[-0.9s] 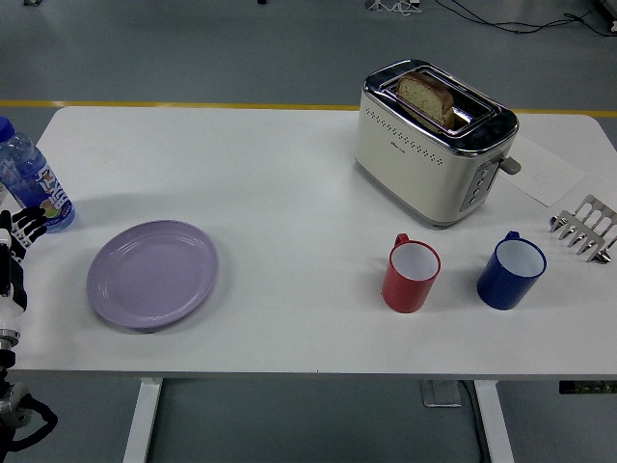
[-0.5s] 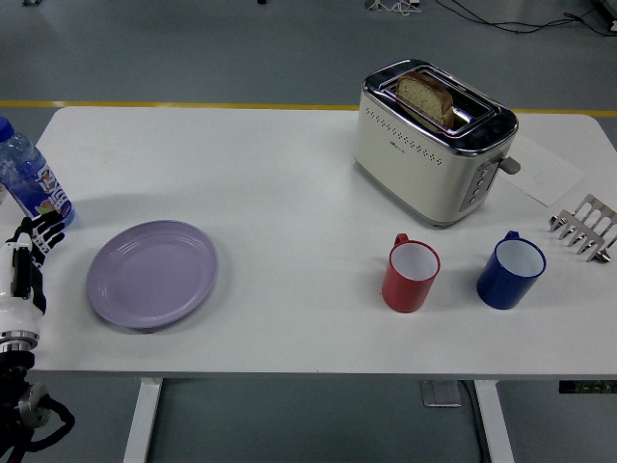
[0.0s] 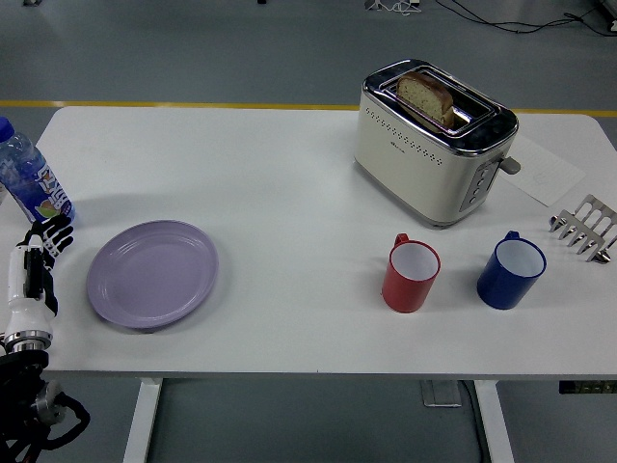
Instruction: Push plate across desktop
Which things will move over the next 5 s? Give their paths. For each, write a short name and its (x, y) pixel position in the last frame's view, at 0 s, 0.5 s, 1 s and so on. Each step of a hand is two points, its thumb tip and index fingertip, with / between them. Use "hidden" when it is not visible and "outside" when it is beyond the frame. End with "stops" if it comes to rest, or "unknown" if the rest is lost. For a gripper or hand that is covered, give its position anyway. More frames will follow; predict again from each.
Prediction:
purple plate: (152, 274) (152, 274) (155, 273) (172, 268) (199, 265) (228, 267) (255, 267) (270, 270) (288, 279) (293, 281) (293, 282)
black and white robot hand: (37, 223)/(65, 215) (51, 226)/(78, 219) (74, 225)/(101, 219) (94, 223)/(120, 216) (120, 217)/(147, 212) (154, 213)/(180, 209) (185, 210)/(211, 208) (204, 213)/(230, 212) (225, 215)/(250, 216) (207, 197)/(234, 198) (138, 168)/(166, 164)

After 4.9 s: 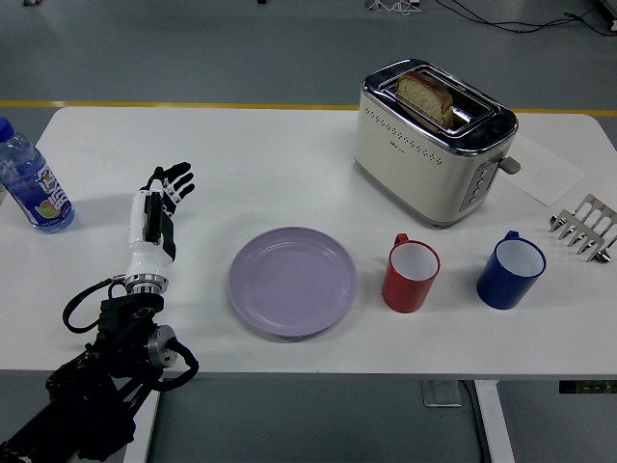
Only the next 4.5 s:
black and white robot hand: (159, 168)/(186, 164) (53, 168)/(86, 163) (4, 182)/(23, 175) (3, 198)/(27, 187) (0, 199)/(35, 187) (0, 196)/(29, 186) (0, 197)/(24, 186) stops

